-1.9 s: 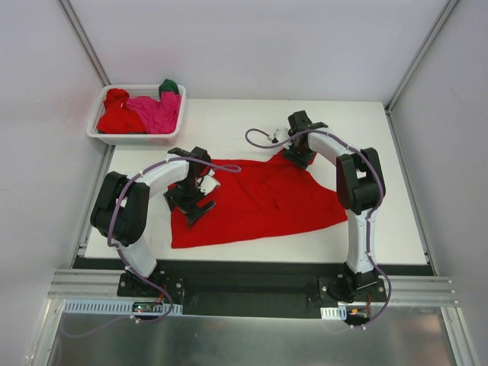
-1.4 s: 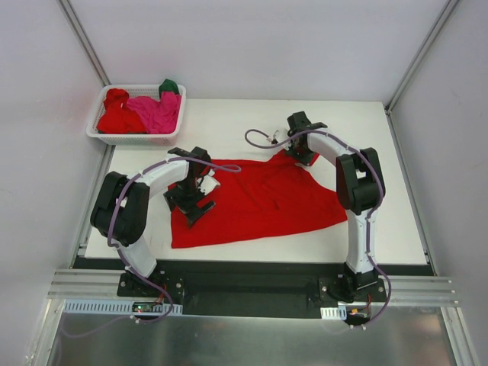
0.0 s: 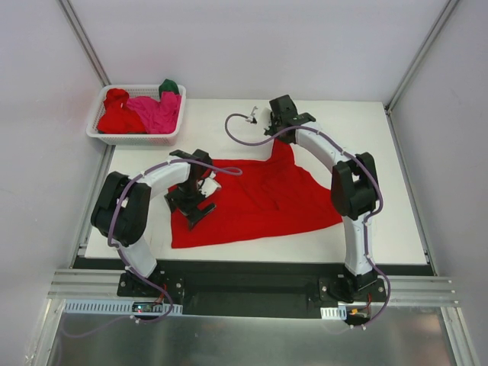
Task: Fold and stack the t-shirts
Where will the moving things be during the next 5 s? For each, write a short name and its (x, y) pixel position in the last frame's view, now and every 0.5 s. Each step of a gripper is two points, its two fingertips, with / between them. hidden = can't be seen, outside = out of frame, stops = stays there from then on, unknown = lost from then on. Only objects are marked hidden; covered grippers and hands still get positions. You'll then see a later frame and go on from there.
robot's left gripper: (174, 212)/(190, 230) (174, 212)/(190, 230) (167, 168)/(185, 186) (148, 152)/(160, 171) (163, 151)/(170, 172) (169, 145)/(174, 166) (168, 147)/(172, 166) (166, 148)/(170, 167) (165, 148)/(169, 167) (168, 157)/(171, 175) (166, 160)/(170, 175)
robot's right gripper: (286, 135)/(286, 135) (284, 124)/(284, 124) (289, 139)/(289, 139) (293, 137)/(293, 137) (296, 140)/(296, 140) stops

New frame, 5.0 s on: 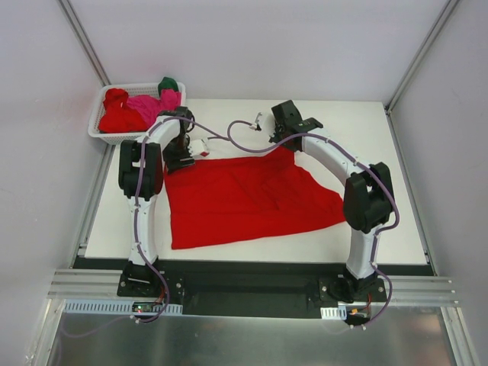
robot's left gripper: (166, 160)/(170, 173) (167, 162)/(169, 167) (165, 155)/(170, 175) (166, 149)/(171, 168) (164, 147)/(170, 164) (161, 149)/(167, 165) (162, 153)/(165, 161) (165, 161)/(165, 162) (167, 160)/(168, 161) stops
robot's right gripper: (294, 142)/(294, 142) (293, 142)/(293, 142) (291, 143)/(291, 143) (290, 143)/(290, 143) (289, 144)/(289, 144) (288, 144)/(288, 144) (287, 145)/(287, 145) (286, 146)/(286, 146) (289, 154)/(289, 154) (291, 151)/(291, 151) (297, 151)/(297, 151)

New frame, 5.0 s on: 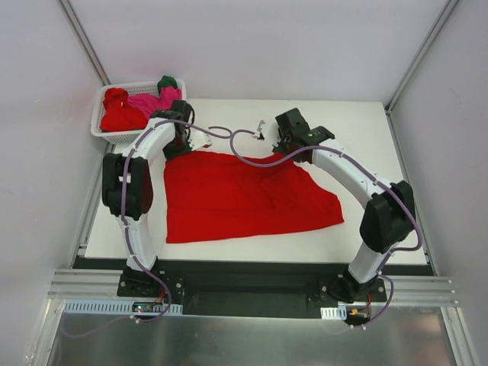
red t-shirt: (248, 197) (249, 199) (253, 204) (255, 205) (256, 207) (257, 208) stops
robot's left gripper: (169, 159)/(169, 160) (167, 165)/(167, 166) (172, 174)/(172, 175) (170, 182)/(170, 183) (167, 195)/(167, 196) (170, 202)/(171, 203) (170, 208)/(170, 209) (166, 202)/(176, 225) (166, 201)/(176, 225) (173, 191)/(187, 212) (135, 175)/(159, 188)
robot's right gripper: (297, 151)/(297, 151) (310, 160)/(310, 160) (317, 170)/(317, 170) (322, 180)/(322, 180) (321, 190)/(321, 190) (322, 201)/(322, 201) (324, 207)/(324, 207) (319, 215)/(319, 215) (320, 226)/(323, 203) (308, 183)/(320, 161) (291, 159)/(307, 146)

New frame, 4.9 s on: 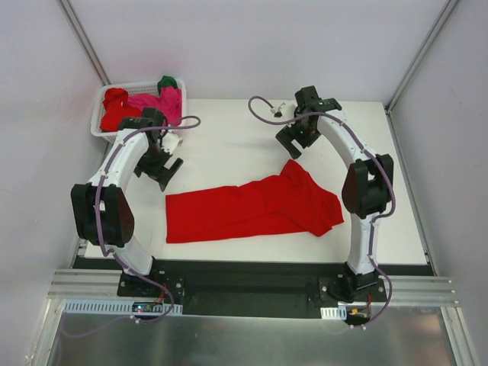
red t-shirt: (260, 209) (260, 209) (260, 209) (263, 205) (271, 198) (283, 189) (298, 183) (304, 181) stops
robot's left gripper: (141, 175)/(164, 189) (130, 175)/(155, 187) (130, 177)/(155, 189) (131, 177)/(155, 189) (134, 176)/(158, 189) (142, 176)/(164, 190) (153, 178)/(174, 194) (170, 168)/(189, 184) (195, 164)/(213, 178) (208, 169)/(224, 184) (205, 174)/(217, 194)
robot's right gripper: (293, 157)/(309, 141) (291, 163)/(299, 157) (292, 166)/(294, 165) (299, 160)/(299, 160) (320, 151)/(320, 151) (341, 148)/(341, 148) (365, 148)/(367, 147) (355, 150)/(378, 137) (345, 184)/(366, 173) (344, 193)/(365, 182) (355, 195)/(377, 186)

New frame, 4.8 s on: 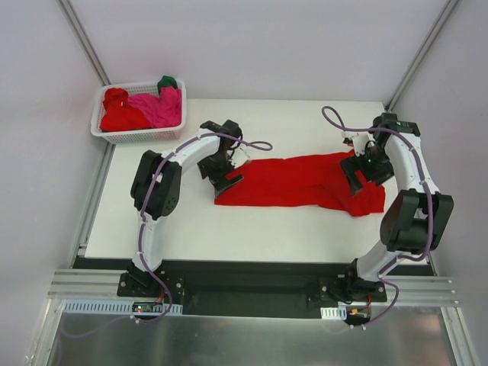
robot's left gripper: (205, 178)/(218, 197) (209, 161)/(220, 183) (214, 156)/(224, 179) (221, 166)/(227, 188) (223, 163)/(230, 184) (220, 164)/(227, 183) (222, 170)/(227, 182) (222, 172)/(226, 183) (223, 172)/(227, 180) stops
robot's right gripper: (353, 195)/(375, 185) (353, 199)/(376, 190) (353, 199)/(376, 191) (353, 200)/(375, 192) (352, 202)/(374, 194) (350, 204)/(373, 196) (350, 205)/(372, 197) (350, 206)/(372, 198) stops

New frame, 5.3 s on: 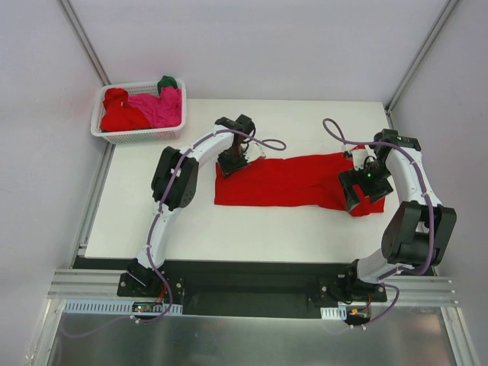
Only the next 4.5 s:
robot's left gripper: (224, 174)/(226, 178) (224, 174)/(225, 177) (221, 172)/(223, 176) (222, 172)/(223, 175) (222, 172)/(223, 174) (222, 171)/(222, 172) (221, 167)/(221, 168) (220, 162)/(220, 163) (214, 160)/(217, 168) (213, 142)/(222, 164)

